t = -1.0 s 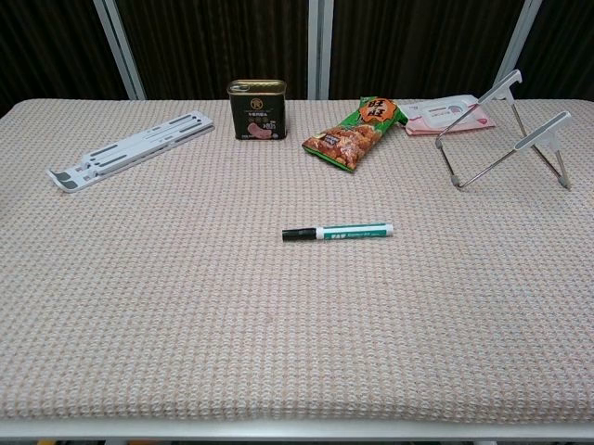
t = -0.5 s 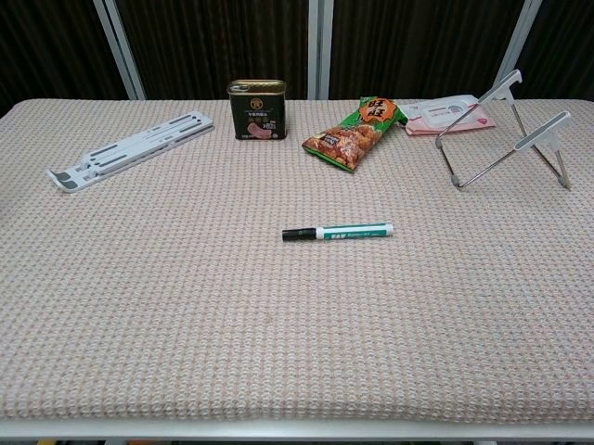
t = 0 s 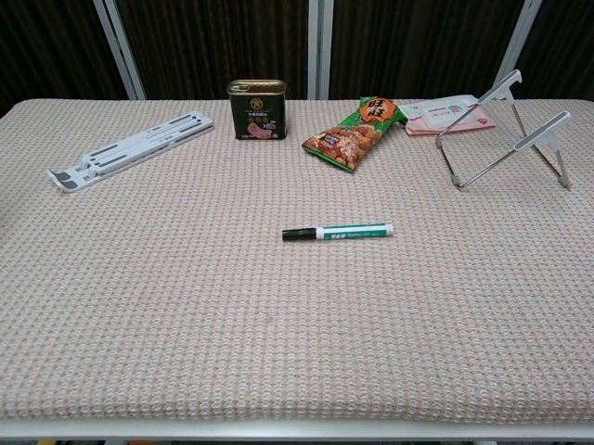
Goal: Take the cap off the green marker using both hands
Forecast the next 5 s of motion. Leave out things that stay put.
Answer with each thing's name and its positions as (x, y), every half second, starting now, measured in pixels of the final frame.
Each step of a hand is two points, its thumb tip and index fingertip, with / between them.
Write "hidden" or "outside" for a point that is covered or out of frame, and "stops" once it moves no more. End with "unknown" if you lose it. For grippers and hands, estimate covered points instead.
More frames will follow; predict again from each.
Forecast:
green and white marker: (350, 232) (350, 232) (350, 232) (350, 232) (350, 232) (350, 232) (355, 230) (361, 201) (354, 134) (308, 99) (282, 91)
black marker cap: (299, 235) (299, 235) (299, 235) (299, 235) (299, 235) (299, 235) (304, 233) (308, 204) (297, 134) (251, 98) (225, 88)
left robot hand: outside outside outside outside outside outside outside outside outside (64, 121)/(74, 53) (124, 105)/(130, 46)
right robot hand: outside (518, 165)/(482, 135) (425, 204)/(399, 185) (384, 223)/(363, 209) (371, 237)/(350, 222) (369, 238)/(349, 222) (372, 236)/(355, 222) (377, 210)/(361, 194) (372, 143)/(355, 126) (330, 110)/(315, 91) (303, 107)/(291, 84)

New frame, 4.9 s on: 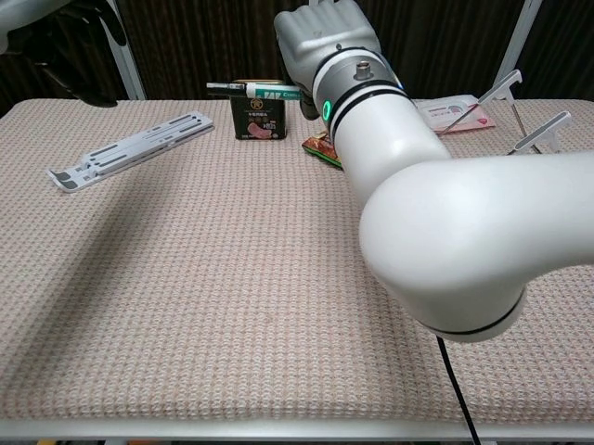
green and white marker: (283, 92) (275, 91) (267, 101) (261, 102) (260, 103) (263, 105) (268, 107) (283, 108) (373, 140) (417, 196) (422, 227)
black marker cap: (226, 89) (218, 85) (211, 97) (205, 98) (204, 98) (206, 101) (207, 103) (189, 101) (130, 141) (134, 194) (152, 214)
left robot hand: (114, 104)/(122, 43) (160, 109)/(160, 58) (185, 106)/(183, 68) (198, 108)/(193, 81) (202, 110)/(197, 89) (205, 113)/(201, 95) (205, 114)/(202, 96) (187, 113)/(182, 95) (127, 153)/(122, 135) (118, 191)/(120, 159) (94, 165)/(90, 128)
right robot hand: (305, 107)/(292, 84) (295, 108)/(284, 85) (287, 114)/(276, 94) (280, 113)/(269, 95) (279, 114)/(268, 95) (281, 116)/(270, 97) (287, 118)/(276, 99) (305, 120)/(292, 101) (396, 152)/(383, 133) (442, 199)/(424, 165) (457, 193)/(435, 135)

